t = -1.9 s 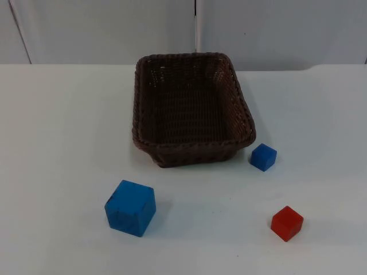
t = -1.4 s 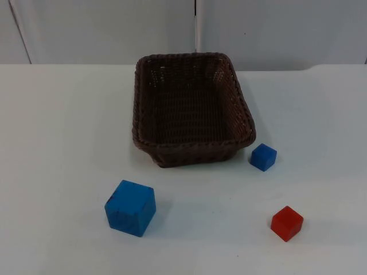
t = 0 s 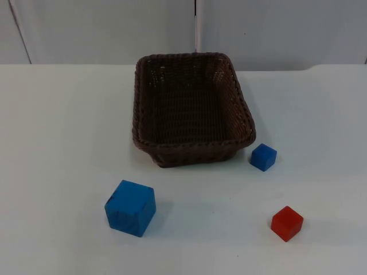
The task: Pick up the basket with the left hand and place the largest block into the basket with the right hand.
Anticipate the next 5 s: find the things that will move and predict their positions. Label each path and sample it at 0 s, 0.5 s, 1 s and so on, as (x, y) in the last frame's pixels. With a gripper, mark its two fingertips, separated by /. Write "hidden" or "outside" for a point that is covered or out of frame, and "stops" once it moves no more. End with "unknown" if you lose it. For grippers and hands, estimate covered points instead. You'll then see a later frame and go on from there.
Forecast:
robot's left gripper: outside outside outside outside outside/(4, 22) outside/(20, 5) outside/(55, 5) (50, 27)/(104, 12) (88, 58)/(135, 45) (115, 77)/(160, 66) (127, 91)/(168, 79)

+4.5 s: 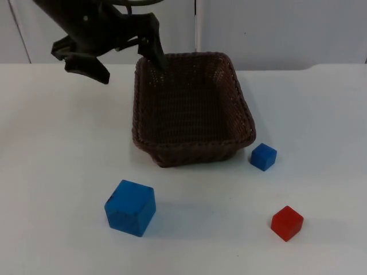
brown wicker basket: (192, 109) (192, 109) (192, 109) (191, 106) (188, 93) (184, 79) (181, 71) (174, 42) (127, 29) (28, 72) (10, 86)
robot's left gripper: (115, 77)/(160, 66) (127, 91)/(168, 79) (128, 112)/(168, 102) (129, 122)/(163, 113) (145, 118)/(150, 116) (143, 83)/(149, 81) (139, 69)/(146, 68) (130, 39)/(137, 37) (82, 26)/(89, 22) outside outside

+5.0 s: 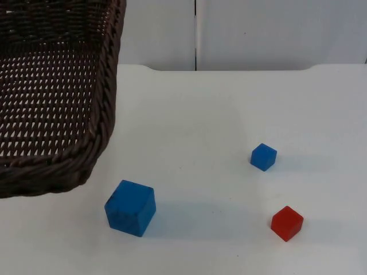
robot's right gripper: outside outside outside outside outside (320, 102)/(360, 81) (218, 152)/(251, 120) (184, 196)/(207, 156) (152, 215)/(173, 173) (122, 234)/(142, 188) (118, 221)/(136, 186)

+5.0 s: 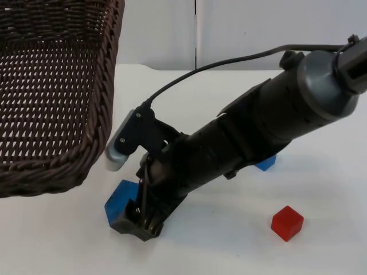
large blue cube: (131, 208) (133, 199) (155, 201) (180, 199) (220, 185) (226, 130) (206, 39) (188, 4) (143, 0) (68, 0) (52, 27)
robot's right gripper: (118, 221)/(136, 186) (122, 210)/(136, 188) (148, 215)/(160, 191) (171, 211)/(183, 184) (211, 203)/(221, 173) (219, 142)/(233, 114) (194, 37)/(214, 14) outside outside (48, 3)/outside (33, 28)/(61, 14)

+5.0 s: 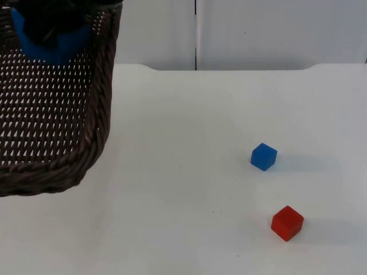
brown wicker basket: (7, 85) (7, 89) (7, 89) (7, 90) (7, 90) (33, 93) (107, 138) (150, 163) (157, 178) (159, 188) (159, 189)
large blue cube: (52, 27) (61, 57) (61, 57) (61, 57) (61, 57) (88, 60) (160, 109) (194, 134) (199, 152) (195, 168) (193, 171)
robot's left gripper: outside outside outside outside outside outside (63, 137)/(70, 135) (112, 167)/(117, 164) (118, 179)/(124, 177) (109, 181)/(136, 171) (95, 144)/(124, 136)
robot's right gripper: (33, 28)/(61, 14) (26, 24)/(61, 6) outside outside outside outside outside outside outside outside outside

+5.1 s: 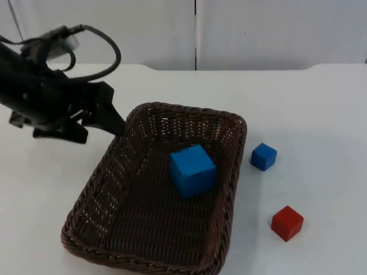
robot's left gripper: (89, 136)/(118, 129) (64, 88)/(98, 83) (14, 29)/(55, 26) outside outside outside outside outside outside outside outside

